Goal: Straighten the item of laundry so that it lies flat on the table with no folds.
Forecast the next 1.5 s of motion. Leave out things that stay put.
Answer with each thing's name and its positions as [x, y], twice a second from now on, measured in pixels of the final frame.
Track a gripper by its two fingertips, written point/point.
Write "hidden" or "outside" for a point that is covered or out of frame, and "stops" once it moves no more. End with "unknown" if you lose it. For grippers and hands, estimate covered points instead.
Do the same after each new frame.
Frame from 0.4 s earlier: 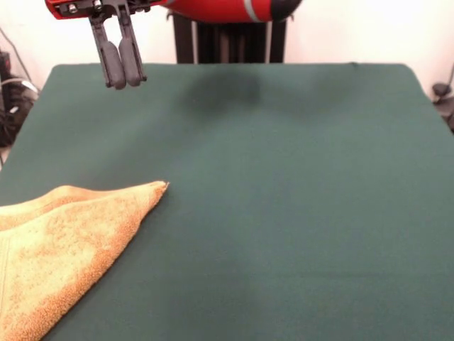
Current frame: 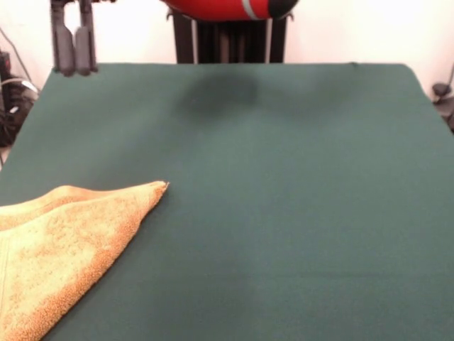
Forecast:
robot gripper: [68, 75]/[84, 75] [33, 27]/[51, 28] outside outside

